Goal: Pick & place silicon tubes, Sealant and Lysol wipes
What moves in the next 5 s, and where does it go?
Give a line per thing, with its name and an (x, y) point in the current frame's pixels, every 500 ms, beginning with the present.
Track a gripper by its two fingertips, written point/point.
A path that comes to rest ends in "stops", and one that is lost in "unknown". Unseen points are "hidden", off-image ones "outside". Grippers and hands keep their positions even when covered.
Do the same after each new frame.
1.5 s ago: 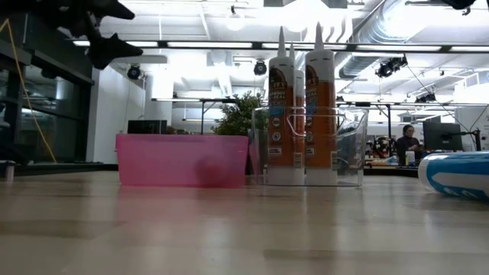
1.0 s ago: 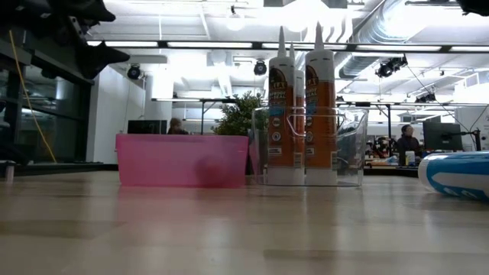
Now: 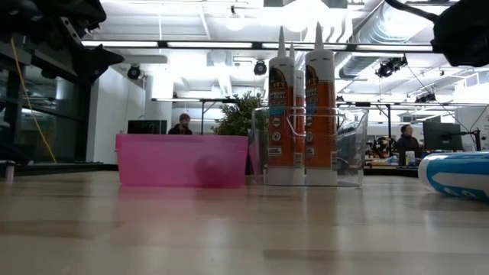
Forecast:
blue and white silicone sealant tube: (472, 176) (472, 176) (472, 176) (473, 176) (474, 176) (475, 176) (463, 153) (443, 115) (331, 23) hidden hidden
robot's left gripper: (120, 57)/(99, 17) (102, 53)/(80, 12) (95, 57)/(74, 18) (96, 57)/(74, 18) (96, 57)/(74, 18) (96, 58)/(76, 20) (98, 62)/(81, 25) stops
robot's right gripper: outside outside outside outside outside outside outside (460, 142)/outside outside/(343, 32) outside outside

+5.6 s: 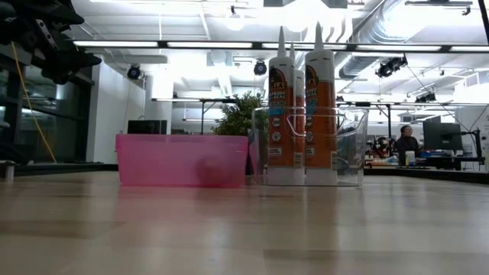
blue and white silicone sealant tube: hidden hidden hidden hidden hidden (206, 31) (214, 27) (200, 31) (157, 51) (143, 56) (104, 43)
robot's left gripper: (98, 60)/(80, 22) (100, 61)/(83, 25) (109, 41)/(81, 8) (120, 63)/(103, 33) (131, 52)/(92, 28) (150, 64)/(104, 34) (167, 76)/(112, 58) (162, 68)/(94, 74) (171, 88)/(107, 114) (174, 76)/(103, 104) (162, 67)/(89, 118)
robot's right gripper: outside outside outside outside/(191, 8) outside/(203, 34) (156, 57)/(204, 90) (143, 51)/(195, 89) (141, 71)/(201, 113) (113, 84)/(176, 133) (106, 94)/(167, 142) (70, 58)/(131, 115)

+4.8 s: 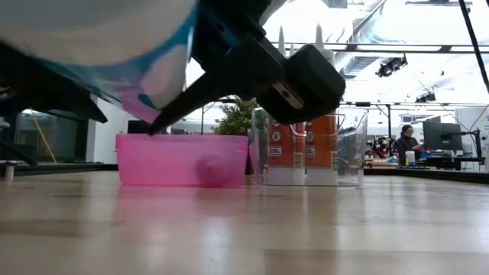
blue and white silicone sealant tube: (115, 46) (83, 37) (89, 37) (77, 59) (48, 70) (79, 53) (160, 79) (186, 105) (182, 131) (191, 163) (191, 168)
robot's left gripper: (167, 74)/(92, 118) (165, 58)/(92, 110) (152, 83)/(109, 112) (135, 100)/(84, 124) (108, 116)/(61, 136) (127, 66)/(92, 75) (167, 85)/(145, 91) (193, 104)/(174, 107) (187, 115)/(168, 117) (208, 111)/(174, 117) (200, 106)/(177, 111)
robot's right gripper: (83, 72)/(145, 126) (43, 27)/(97, 87) (37, 20)/(90, 81) (22, 1)/(107, 96) outside/(175, 10) outside outside/(297, 7) outside/(305, 7) outside/(324, 6) outside/(330, 1) outside/(343, 15)

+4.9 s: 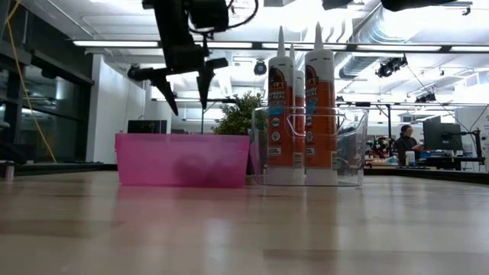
blue and white silicone sealant tube: hidden hidden hidden hidden hidden hidden hidden hidden (487, 173) (481, 173) (477, 174)
robot's left gripper: (203, 108)/(177, 114) (178, 79)/(176, 79) (154, 18)/(154, 18) (104, 3)/(104, 3) outside outside stops
robot's right gripper: outside/(332, 3) outside/(437, 6) outside outside outside outside outside outside outside outside outside

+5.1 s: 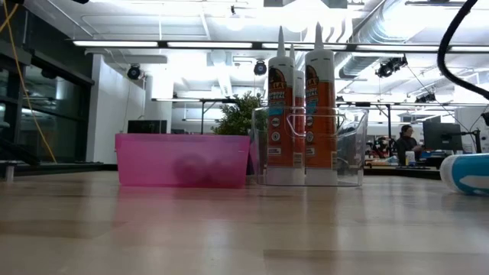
blue and white silicone sealant tube: (477, 174) (481, 176) (462, 150) (390, 24) (261, 8) (94, 24) (67, 42) (62, 51) (59, 54) (60, 52) (57, 45)
robot's left gripper: outside outside outside outside (67, 24)/(67, 24) (89, 32)/(89, 32) (71, 50)/(71, 50) (72, 50)/(72, 50) (95, 74)/(79, 81) (137, 52)/(78, 80) (129, 71)/(62, 101)
robot's right gripper: outside outside outside outside outside outside outside outside/(22, 107) outside/(26, 108) outside/(21, 104) outside

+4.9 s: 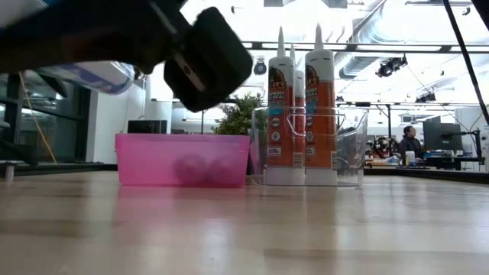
blue and white silicone sealant tube: (57, 46) (53, 42) (52, 43) (44, 51) (32, 72) (31, 92) (82, 77) (154, 70) (163, 100) (168, 119) (162, 146)
robot's left gripper: (127, 64)/(59, 93) (127, 76)/(71, 102) (120, 79)/(78, 99) (110, 87)/(67, 104) (94, 96)/(48, 111) (73, 114)/(33, 120) (122, 91)/(92, 94) (173, 73)/(151, 78) (185, 106)/(167, 108) (187, 114)/(168, 116) (186, 125)/(167, 125)

